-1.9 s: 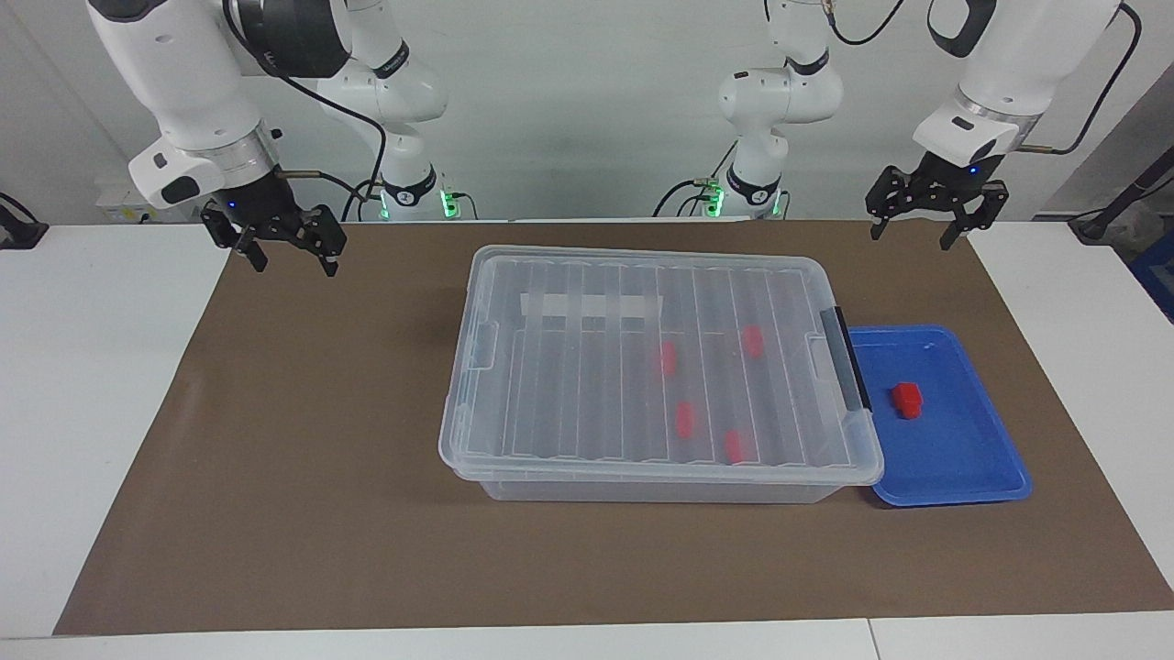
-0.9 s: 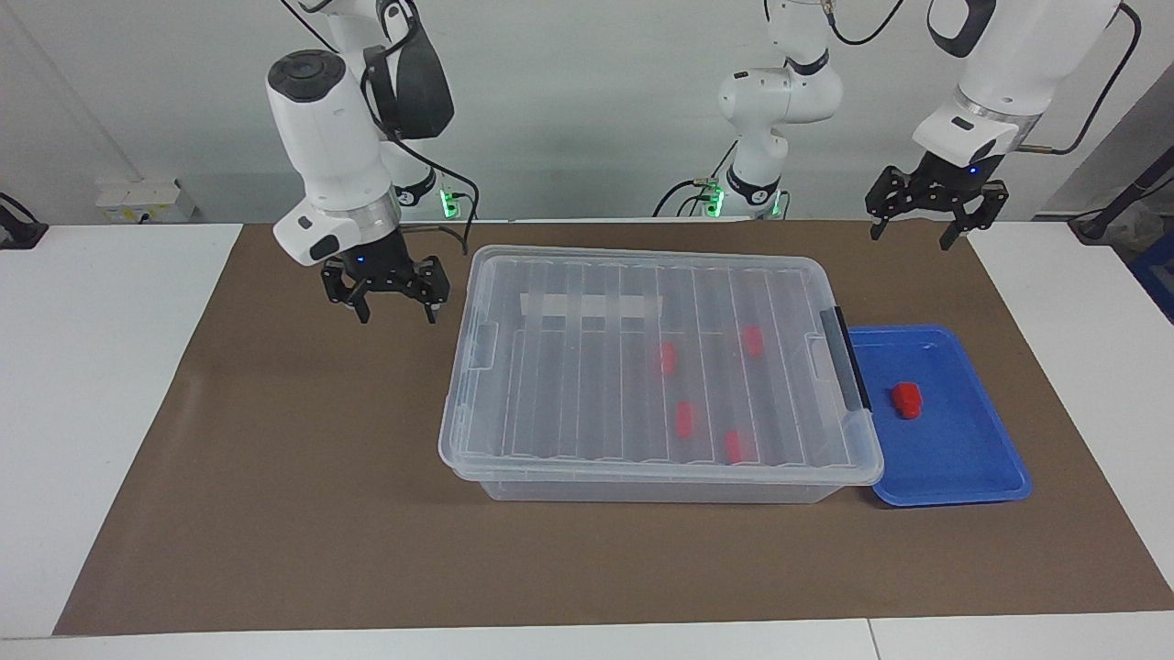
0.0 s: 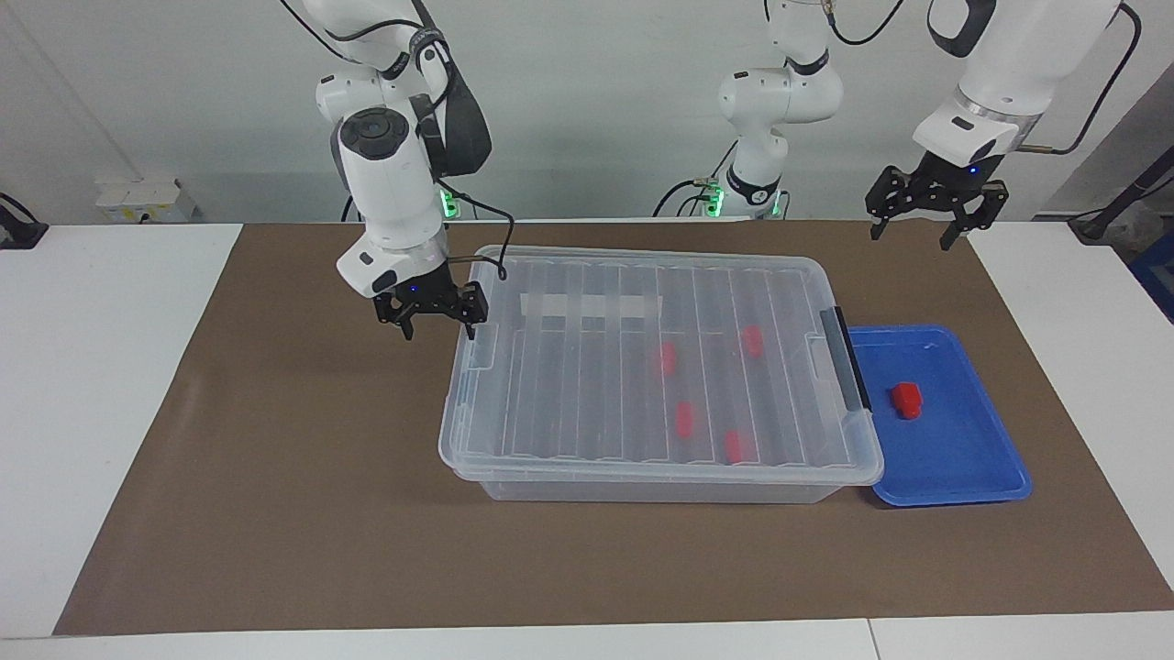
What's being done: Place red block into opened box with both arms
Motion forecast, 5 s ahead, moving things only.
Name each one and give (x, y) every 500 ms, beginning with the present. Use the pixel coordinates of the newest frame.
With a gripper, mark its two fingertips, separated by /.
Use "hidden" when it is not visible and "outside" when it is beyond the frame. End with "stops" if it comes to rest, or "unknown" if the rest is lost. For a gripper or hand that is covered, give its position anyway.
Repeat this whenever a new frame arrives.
clear plastic lid: (655, 359) (655, 359) (596, 357) (548, 356) (508, 354) stops
robot's left gripper: (879, 235)/(944, 244) (879, 235)/(944, 244) (879, 235)/(944, 244) (885, 235)/(949, 242) (925, 267)/(988, 269) (911, 346)/(962, 340) (891, 353)/(941, 349) (879, 379)/(928, 378) (884, 400)/(935, 400) (892, 406)/(933, 408) (901, 408)/(920, 409)
robot's right gripper: (413, 336)/(470, 336) (422, 334)/(478, 336) (354, 335)/(412, 332) (310, 335)/(369, 327) (269, 338)/(329, 325) (259, 336)/(321, 325) (264, 305)/(328, 311) (260, 262)/(325, 270) stops

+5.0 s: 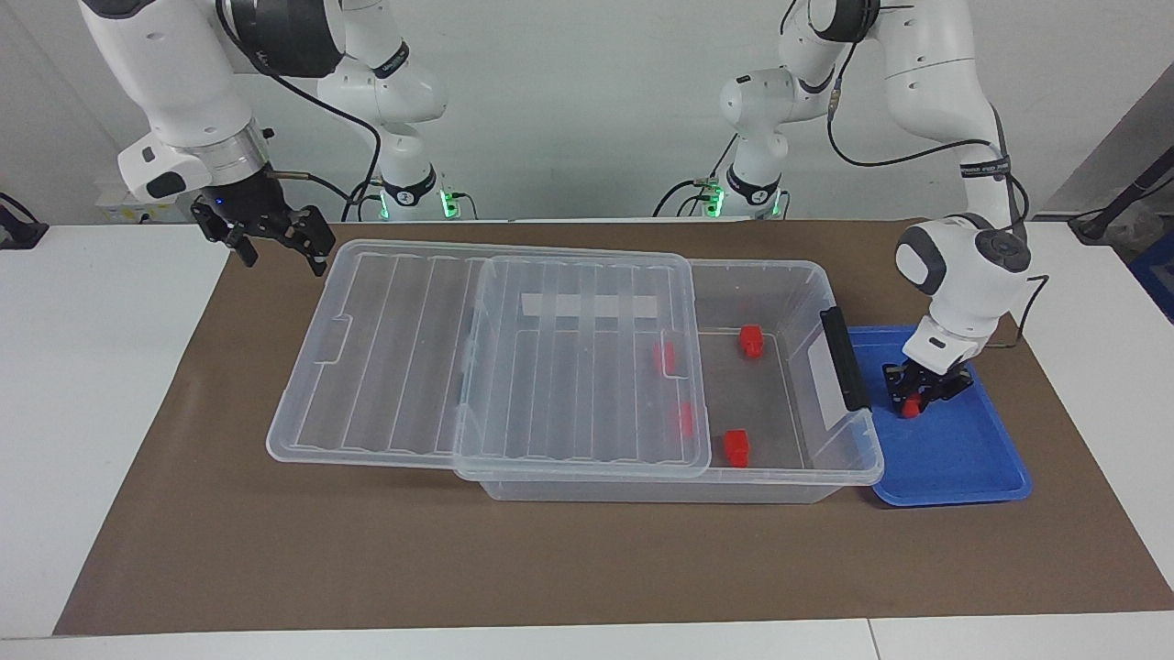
red block: (908, 400) (931, 367) (873, 343) (790, 354) (768, 373) (757, 390) (746, 400) stops
robot's left gripper: (901, 408)/(920, 409) (922, 376)/(942, 378) (887, 343)/(905, 341) (774, 357)/(793, 353) (763, 388)/(781, 384) (750, 399)/(767, 396) (739, 413)/(756, 410) (735, 414)/(768, 409) (750, 401)/(783, 394) (784, 350)/(820, 342) (893, 277)/(952, 270)

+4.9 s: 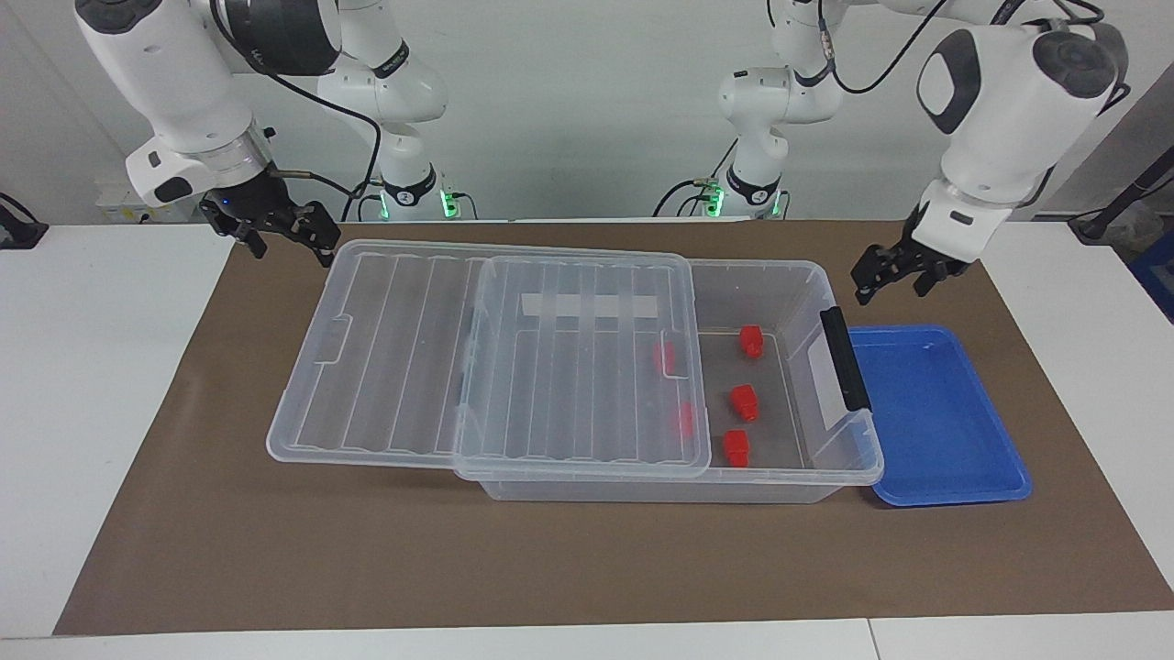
clear plastic lid: (501, 354) (501, 354) (501, 354) (501, 354) (501, 354) (522, 354) (583, 357) (632, 358) (655, 359) (663, 362) (664, 363)
robot's left gripper: (868, 298)/(920, 290) (929, 247)/(988, 244) (927, 234)/(986, 231) (915, 233)/(975, 231) (913, 232)/(973, 230) (912, 230)/(971, 228) (918, 229)/(976, 227) stops
robot's right gripper: (264, 253)/(326, 262) (253, 252)/(315, 262) (241, 291)/(277, 299) (259, 335)/(260, 335) (277, 349)/(277, 349) (317, 354)/(317, 354) (383, 349)/(383, 349) (432, 340)/(432, 340) (456, 334)/(457, 334) (443, 334)/(443, 334) (359, 315)/(393, 316)

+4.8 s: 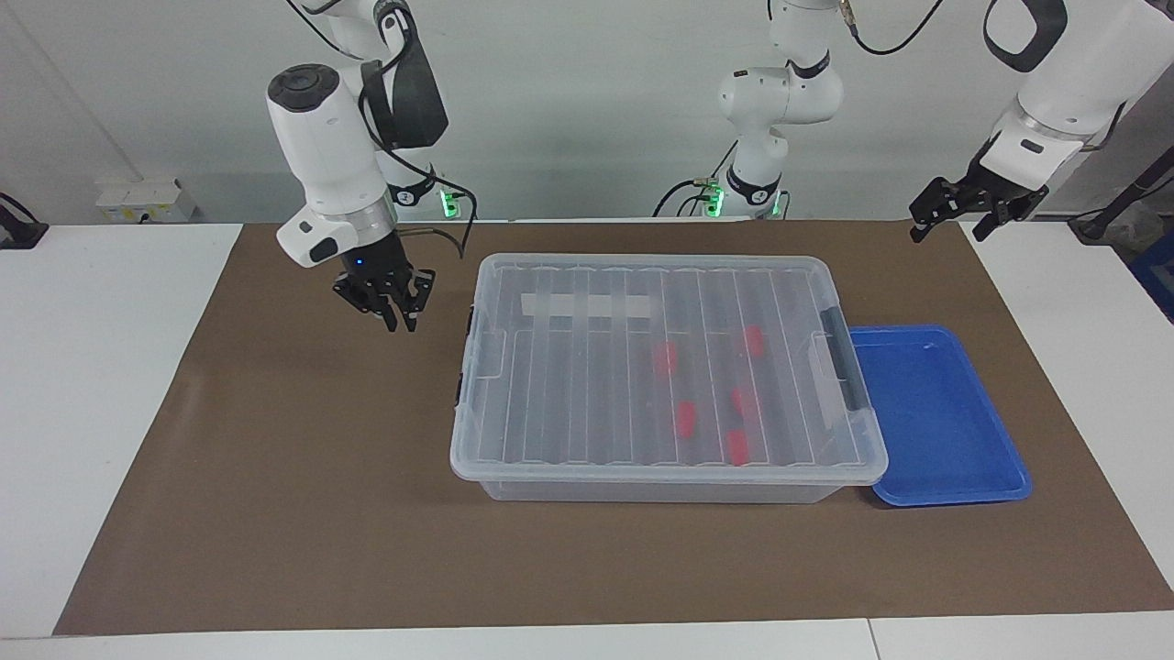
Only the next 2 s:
robot's right gripper: (395, 327)/(411, 327) (293, 289)/(352, 296) (249, 260)/(312, 272) (255, 256)/(318, 268) (258, 256)/(323, 264)

